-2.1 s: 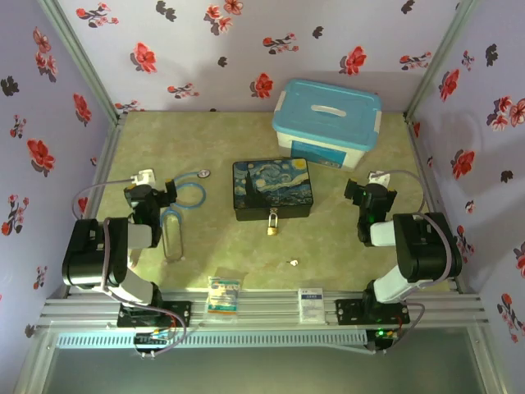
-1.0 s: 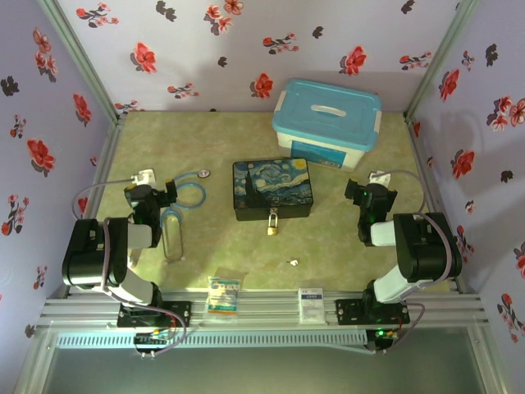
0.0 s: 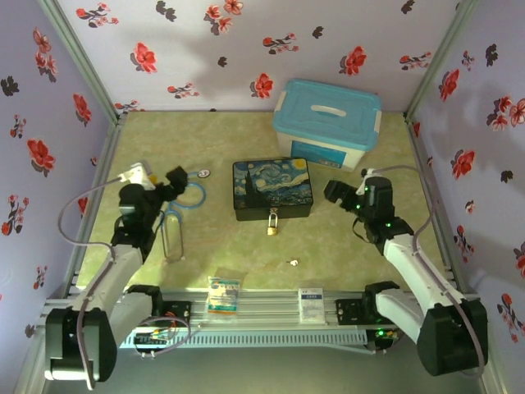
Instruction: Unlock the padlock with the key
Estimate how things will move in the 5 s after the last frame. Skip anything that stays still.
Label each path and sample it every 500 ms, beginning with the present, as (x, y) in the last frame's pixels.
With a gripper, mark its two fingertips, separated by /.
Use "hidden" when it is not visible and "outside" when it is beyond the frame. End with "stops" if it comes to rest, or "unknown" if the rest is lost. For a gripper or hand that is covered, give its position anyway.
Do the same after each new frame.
robot's left gripper: (156, 176)/(180, 167) (218, 204)/(241, 202) (240, 222)/(261, 222) (234, 222)/(255, 220) (232, 224)/(252, 221) (239, 230)/(260, 228) (251, 232)/(272, 231) (253, 231)/(273, 231) (258, 237)/(275, 236) (266, 239)/(279, 238) (267, 233)/(275, 234)
robot's right gripper: (331, 185)/(353, 194) (298, 240)/(314, 239) (293, 264)/(304, 260) (292, 264)/(303, 259) (292, 261)/(299, 258) (292, 259)/(298, 257) (289, 261)/(298, 257) (291, 261)/(297, 259) (292, 260)/(295, 259) (297, 260)/(297, 260) (284, 249)/(284, 249)

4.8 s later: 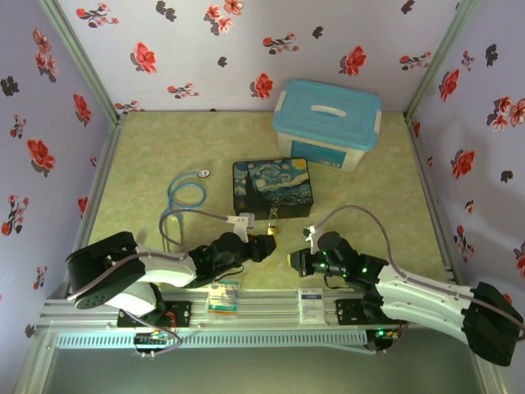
small silver key: hidden (275, 254) (272, 253) (273, 250) (274, 239) (272, 225) (270, 218) stops
robot's left gripper: (269, 237)/(277, 237) (272, 234)/(278, 237) (280, 236)/(281, 237) (280, 238)/(280, 238) (275, 232)/(275, 232) (268, 211)/(268, 211) (267, 206)/(267, 206) (267, 205)/(267, 205) (266, 204)/(266, 204) (267, 208)/(267, 208) (267, 209)/(267, 209)
robot's right gripper: (290, 256)/(290, 256) (278, 250)/(278, 250) (275, 249)/(275, 249) (276, 247)/(276, 247) (278, 241)/(284, 237) (280, 225)/(281, 223) (270, 224)/(269, 223) stops

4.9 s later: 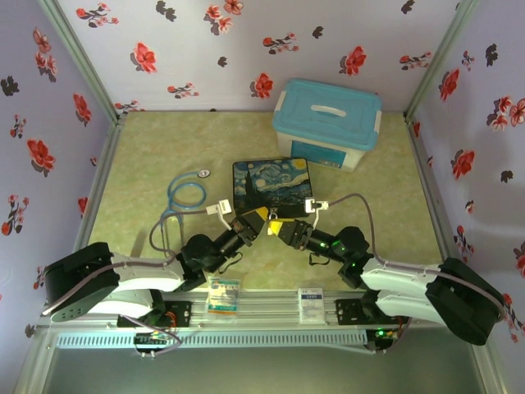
small silver key: (269, 219) (268, 219) (267, 219) (281, 223) (293, 231) (303, 238) stops
robot's left gripper: (267, 209)/(267, 209) (267, 209)/(267, 209) (264, 210)/(265, 210) (245, 221)/(264, 214) (265, 223)/(285, 224) (268, 229)/(281, 230) (270, 229)/(277, 230) (275, 232)/(279, 232) (276, 229)/(285, 229) (277, 227)/(286, 227) (279, 229)/(282, 228)
robot's right gripper: (271, 224)/(271, 222) (267, 221)/(267, 220) (267, 220)/(267, 220) (285, 226)/(285, 226) (303, 239)/(303, 239) (305, 240)/(305, 240) (306, 242)/(306, 242) (305, 242)/(305, 242) stops

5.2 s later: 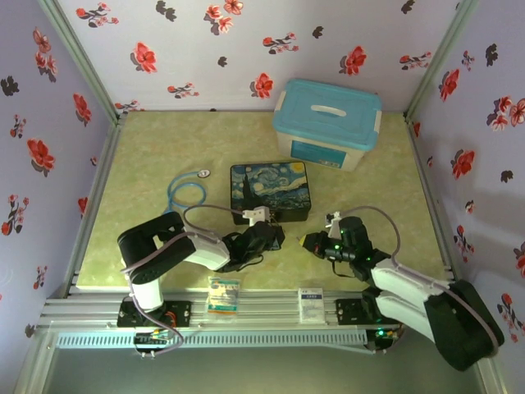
small silver key: (299, 240) (293, 238) (291, 234) (290, 230) (290, 226) (291, 222) (288, 218) (288, 217) (286, 214) (285, 210) (288, 216)
brass padlock: (275, 226) (276, 225) (278, 221) (278, 219) (279, 216) (280, 213) (277, 210) (277, 209) (275, 206) (273, 203) (277, 208)
black tin box with Starry Night lid: (270, 193) (269, 194) (270, 193) (270, 192) (270, 191) (271, 190) (269, 186) (269, 186) (268, 184) (267, 182) (273, 183)
robot's left gripper: (280, 232)/(282, 231) (280, 231)/(282, 230) (283, 225)/(284, 224) (283, 224)/(284, 223) (284, 222)/(285, 221) (286, 219)/(287, 218) (283, 215)/(284, 213) (284, 213)/(284, 212) (283, 211)/(284, 209) (281, 207)/(281, 206) (283, 212)/(284, 211)
robot's right gripper: (301, 241)/(301, 241) (296, 240)/(296, 240) (291, 236)/(291, 236) (292, 231)/(292, 231) (292, 227)/(292, 227) (293, 222)/(293, 222) (288, 219)/(288, 219) (289, 218)/(289, 218) (288, 215)/(288, 215) (286, 211)/(286, 211) (287, 217)/(287, 217)

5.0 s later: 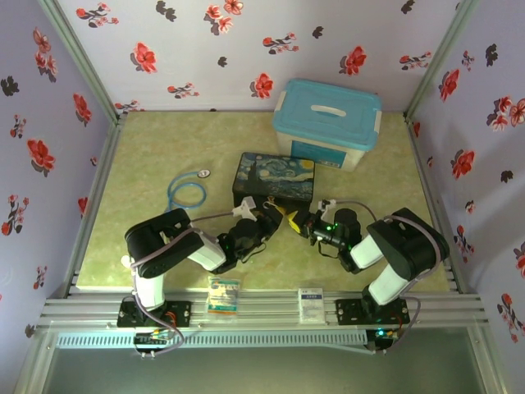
small silver key: (288, 216) (289, 218) (290, 220) (291, 221) (292, 221) (293, 220) (295, 216) (297, 212) (296, 211) (299, 214) (301, 220)
brass padlock: (277, 208) (279, 209) (280, 211) (280, 212) (282, 213) (282, 212) (283, 209) (284, 206) (285, 207) (287, 209) (289, 214)
black tin box with Starry Night lid: (273, 183) (277, 184) (278, 185) (280, 186) (281, 187) (281, 187) (282, 186) (280, 186) (279, 186) (283, 189) (289, 191)
robot's left gripper: (283, 212)/(284, 211) (285, 214)/(285, 213) (286, 217)/(287, 216) (287, 217)/(288, 216) (287, 217)/(288, 216) (289, 218)/(289, 217) (291, 213)/(292, 212) (292, 212)/(293, 211) (293, 210)/(293, 208) (293, 215)/(294, 214) (295, 219)/(296, 218)
robot's right gripper: (287, 217)/(287, 217) (289, 219)/(289, 219) (291, 221)/(291, 221) (292, 221)/(292, 222) (293, 222)/(293, 222) (295, 220)/(295, 220) (297, 215)/(297, 215) (297, 210)/(297, 210) (295, 206)/(296, 208) (299, 210)/(300, 213) (302, 220)/(302, 220)

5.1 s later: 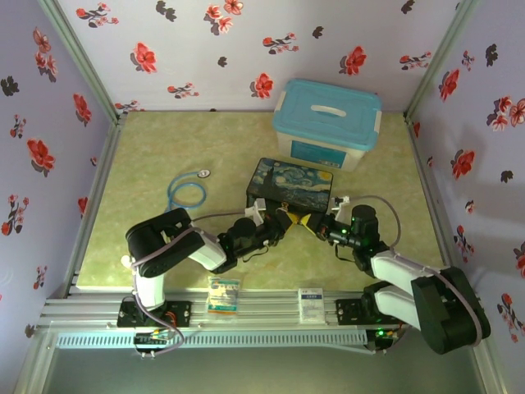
small silver key: (301, 221) (304, 218) (304, 220) (297, 225) (293, 227) (289, 230) (287, 231) (285, 231) (284, 231) hidden (281, 231)
brass padlock: (290, 215) (293, 211) (292, 214) (286, 219) (283, 221) (279, 223) (277, 223) (276, 223) stops
robot's left gripper: (295, 220)/(296, 219) (299, 214)/(299, 213) (300, 219)/(301, 218) (287, 223)/(288, 222) (288, 228)/(288, 227) (284, 226)/(285, 225) (284, 226)/(285, 225) (284, 225)/(285, 224) (281, 226)/(281, 225) stops
robot's right gripper: (302, 220)/(302, 220) (305, 214)/(305, 214) (306, 222)/(313, 225) (307, 224)/(313, 224) (290, 237)/(298, 231) (290, 229)/(298, 223) (293, 232)/(301, 226) (292, 245)/(300, 238) (285, 236)/(293, 228) (284, 229)/(286, 226) (283, 230)/(284, 230)

